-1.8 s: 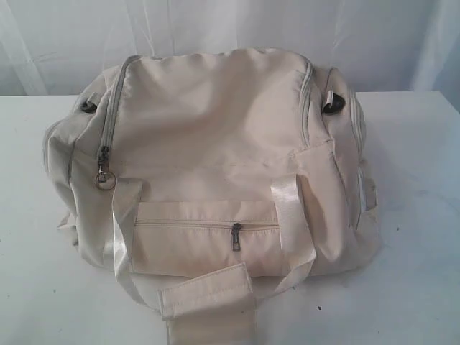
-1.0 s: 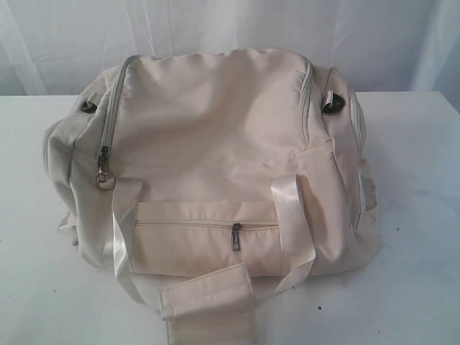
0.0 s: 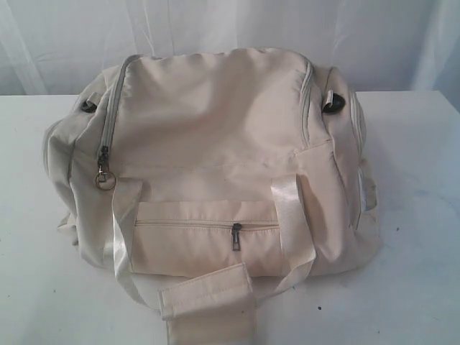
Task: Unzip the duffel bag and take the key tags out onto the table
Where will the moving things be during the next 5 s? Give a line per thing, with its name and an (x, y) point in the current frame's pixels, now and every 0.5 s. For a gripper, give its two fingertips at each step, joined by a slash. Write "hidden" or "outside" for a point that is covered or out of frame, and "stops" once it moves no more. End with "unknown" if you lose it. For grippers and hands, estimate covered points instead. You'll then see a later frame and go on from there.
cream duffel bag: (213, 172) (213, 172) (213, 172) (213, 172) (213, 172) (213, 172) (213, 173) (215, 181) (217, 198) (216, 211) (216, 213)
robot's left gripper: outside outside outside outside (9, 167)/(11, 169) (14, 172)/(17, 174) (15, 173)/(18, 174) (15, 174)/(18, 175) (15, 178)/(18, 180) (23, 187)/(26, 189) (50, 205)/(52, 206)
robot's right gripper: outside outside outside (347, 182)/(347, 182) (220, 193)/(221, 193) (193, 245)/(210, 195) (199, 227)/(202, 216) (209, 245)/(210, 244) (213, 295)/(213, 293) (190, 336)/(190, 334) outside

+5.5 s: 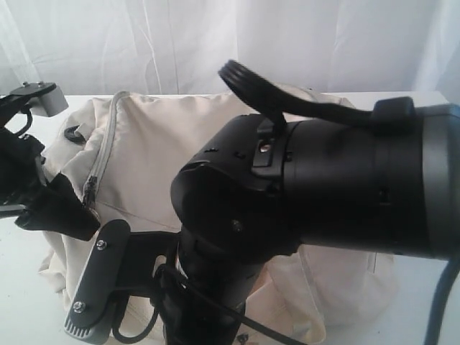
robot's left gripper: (68, 221)/(99, 232) (89, 217)/(123, 221) (97, 216)/(117, 219) (82, 214)/(101, 220) (76, 185)/(97, 191) (79, 170)/(101, 176) (79, 169)/(101, 175) (72, 164)/(94, 171) (70, 163)/(92, 170) (82, 152)/(105, 158) (94, 139)/(117, 142)
robot's right gripper: outside outside outside outside outside outside/(166, 323) (83, 258)/(120, 202) (92, 234)/(134, 184) (122, 205)/(124, 203) (116, 227)/(118, 225) (119, 229)/(120, 227)

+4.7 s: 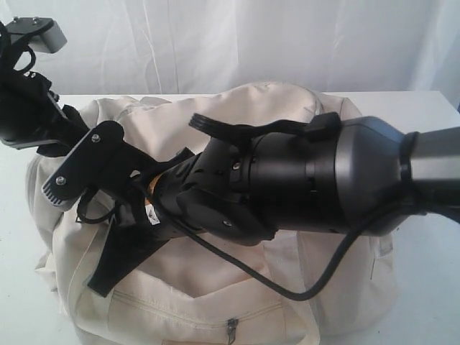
robot's left gripper: (86, 150)/(109, 154) (107, 125)/(126, 127) (126, 113)/(128, 113) (70, 112)/(73, 113) (43, 167)/(53, 170) (29, 158)/(72, 165) (38, 168)/(79, 174) (65, 180)/(74, 181) (62, 172)/(71, 172) stops
robot's right gripper: (117, 228)/(118, 226) (120, 230)/(121, 228) (121, 234)/(122, 232) (112, 245)/(131, 221) (114, 182)/(157, 152) (123, 101)/(161, 97) (103, 129)/(148, 125) (94, 137)/(139, 139) (82, 137)/(125, 139) (89, 138)/(118, 140) (102, 134)/(104, 135)

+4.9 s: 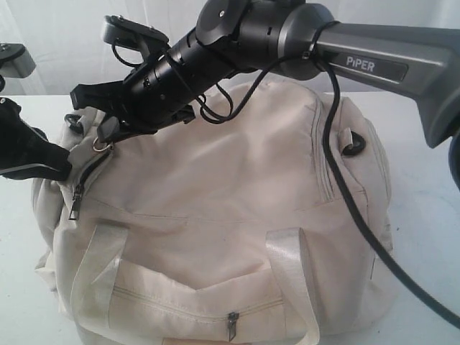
robot's left gripper: (62, 172)/(71, 173) (62, 173)/(72, 174) (62, 172)/(72, 173) (59, 175)/(69, 175) (40, 166)/(50, 167) (39, 168)/(49, 168) (38, 167)/(48, 168) (22, 137)/(60, 141) (89, 86)/(127, 88) (131, 103)/(149, 106) (139, 102)/(144, 103)
robot's right gripper: (103, 137)/(105, 137) (102, 117)/(105, 117) (119, 90)/(121, 90) (116, 78)/(118, 78) (142, 75)/(144, 76) (157, 82)/(159, 82) (166, 74)/(168, 75) (168, 75)/(169, 76) (164, 77)/(165, 78) (163, 77)/(165, 78) (175, 79)/(176, 79)

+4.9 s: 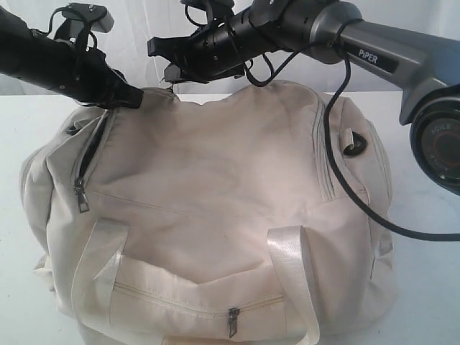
robot's left gripper: (139, 102)/(144, 103) (133, 87)/(138, 88) (122, 93)/(127, 94) (121, 98)/(126, 99) (119, 121)/(124, 122) (119, 121)/(124, 122) (119, 122)/(125, 123) (120, 124)/(125, 124) (119, 102)/(144, 105) (121, 100)/(147, 102) (132, 75)/(156, 78)
robot's right gripper: (170, 79)/(172, 79) (191, 77)/(193, 77) (226, 73)/(228, 73) (273, 66)/(275, 66) (302, 70)/(304, 70) (319, 76)/(321, 76) (329, 101)/(331, 101) (326, 137)/(328, 137) (319, 121)/(320, 121) (314, 152)/(316, 152) (319, 140)/(320, 140)

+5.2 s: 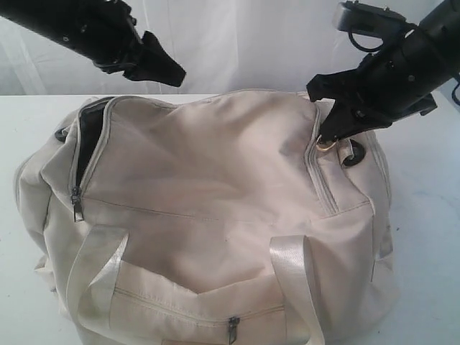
robot's left gripper: (164, 75)/(186, 81) (224, 94)/(246, 102) (225, 96)/(247, 104) (219, 108)/(239, 118) (151, 111)/(153, 113) (70, 202)/(72, 204) (66, 197)/(68, 200) (68, 195)/(70, 198) (70, 200)/(72, 202) outside (13, 157)/(16, 159)
robot's right gripper: (321, 138)/(323, 139) (331, 172)/(333, 172) (360, 215)/(362, 215) (362, 235)/(365, 234) (325, 212)/(368, 200) (321, 74)/(368, 67) (284, 102)/(321, 100) (285, 118)/(288, 118) (253, 117)/(254, 117) outside outside

